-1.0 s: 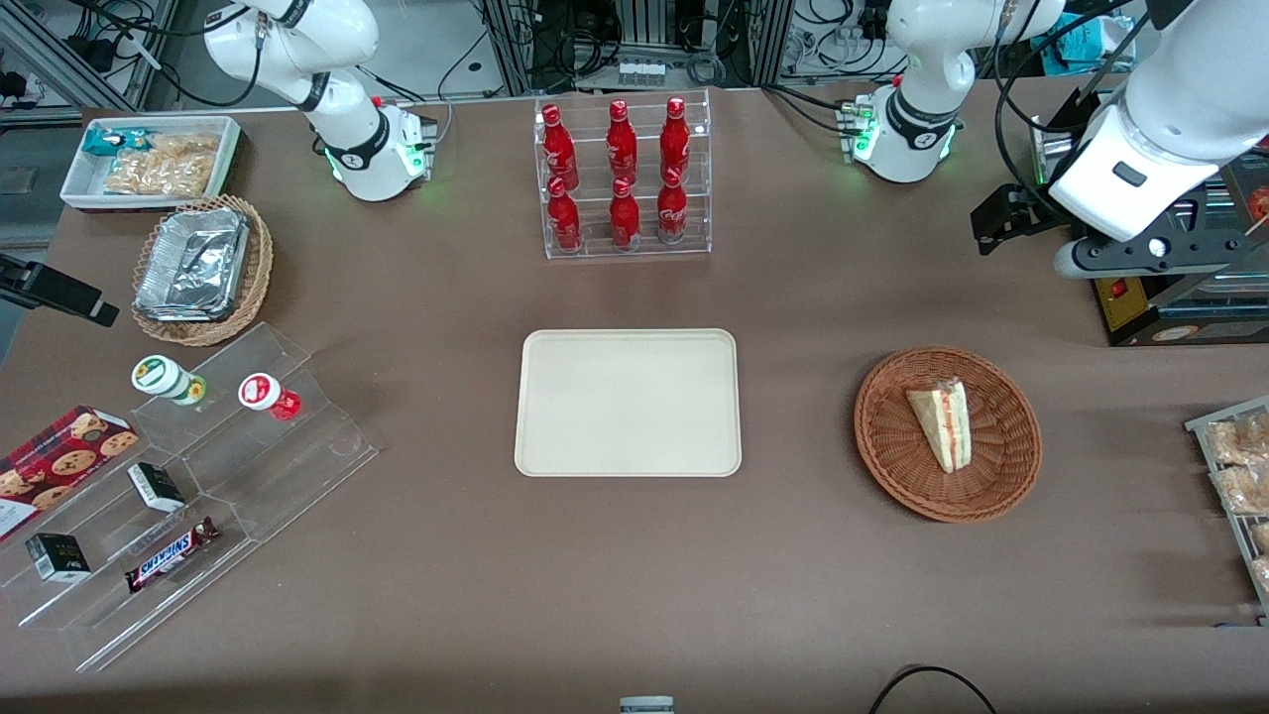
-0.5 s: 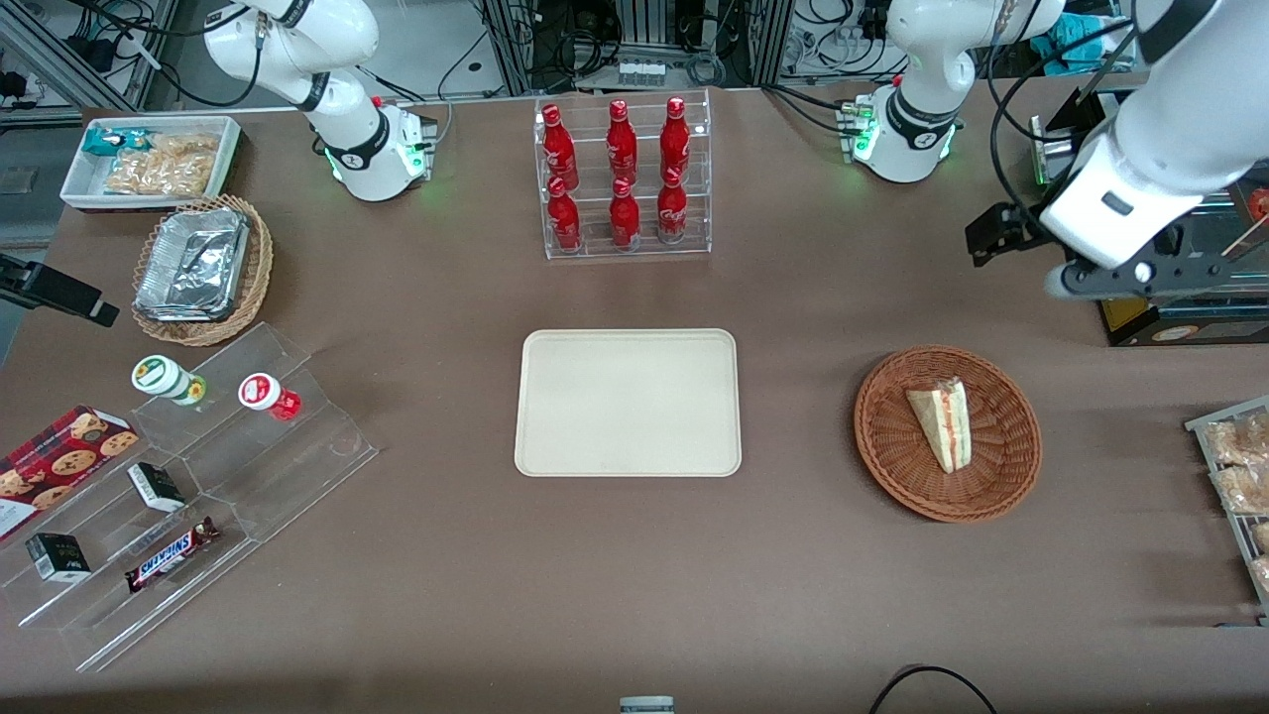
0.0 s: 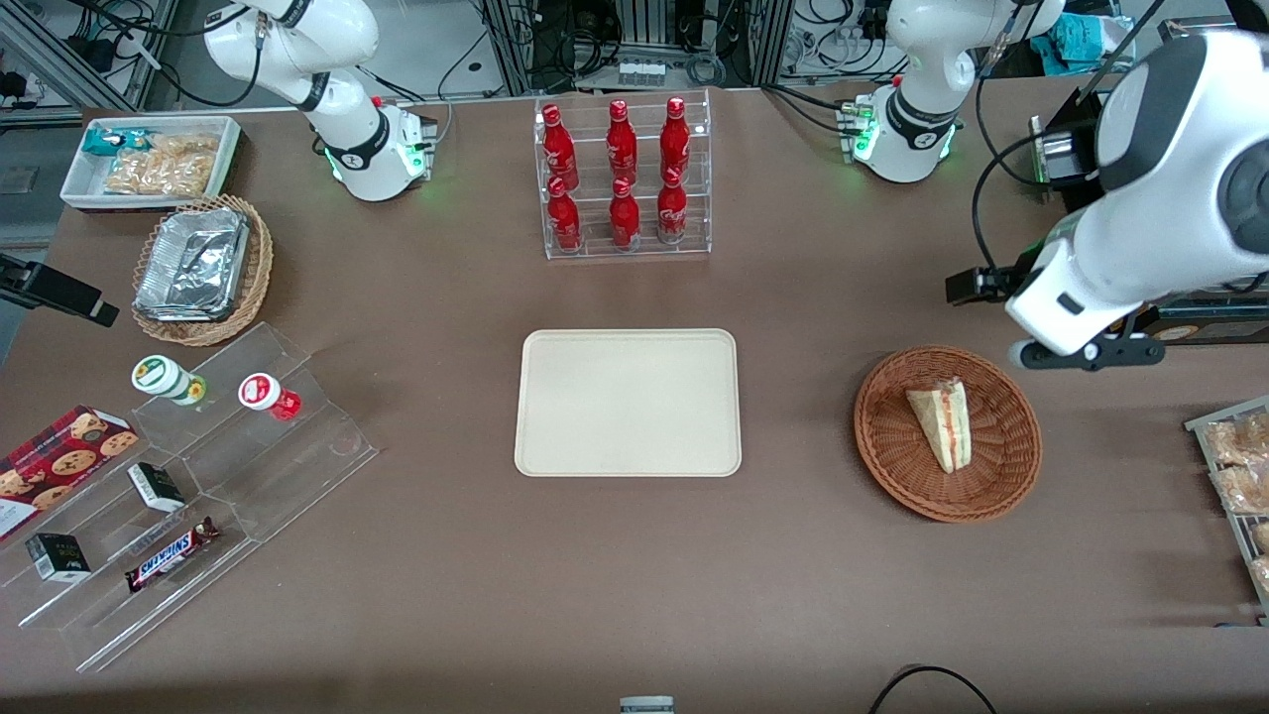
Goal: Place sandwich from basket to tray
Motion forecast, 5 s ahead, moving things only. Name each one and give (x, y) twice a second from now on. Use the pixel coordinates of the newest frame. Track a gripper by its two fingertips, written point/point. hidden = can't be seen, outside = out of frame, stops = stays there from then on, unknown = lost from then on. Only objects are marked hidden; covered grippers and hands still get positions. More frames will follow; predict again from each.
triangular sandwich: (942, 422) (942, 422) (942, 422) (942, 423) (904, 417) (790, 396) (681, 377) (639, 387) (629, 392) stops
gripper: (959, 299)/(1035, 295) (938, 392)/(994, 373) (933, 403)/(981, 382) (917, 420)/(961, 400) (925, 415)/(939, 409) (830, 376)/(841, 375) (680, 350)/(690, 350) (633, 365)/(645, 365) (613, 376)/(656, 377) (701, 390)/(765, 384) (926, 338)/(1005, 339)

